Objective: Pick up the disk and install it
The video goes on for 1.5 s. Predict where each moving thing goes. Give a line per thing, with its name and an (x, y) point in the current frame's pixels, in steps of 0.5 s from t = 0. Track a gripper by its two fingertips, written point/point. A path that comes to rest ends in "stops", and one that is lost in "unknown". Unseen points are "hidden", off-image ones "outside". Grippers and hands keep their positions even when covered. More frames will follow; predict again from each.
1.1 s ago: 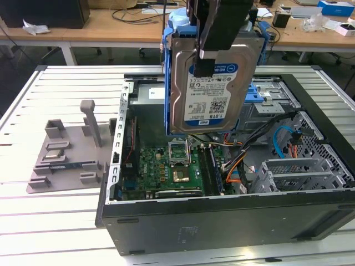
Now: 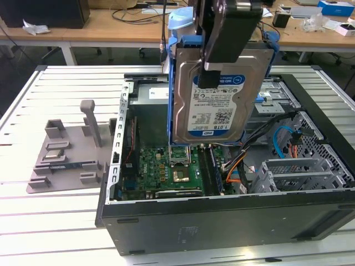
hard disk in blue caddy: (216, 93) (228, 93) (240, 93) (254, 93)
gripper: (202, 71)/(206, 84) (214, 71)/(219, 84) (229, 71)/(234, 84) (242, 71)/(249, 84)

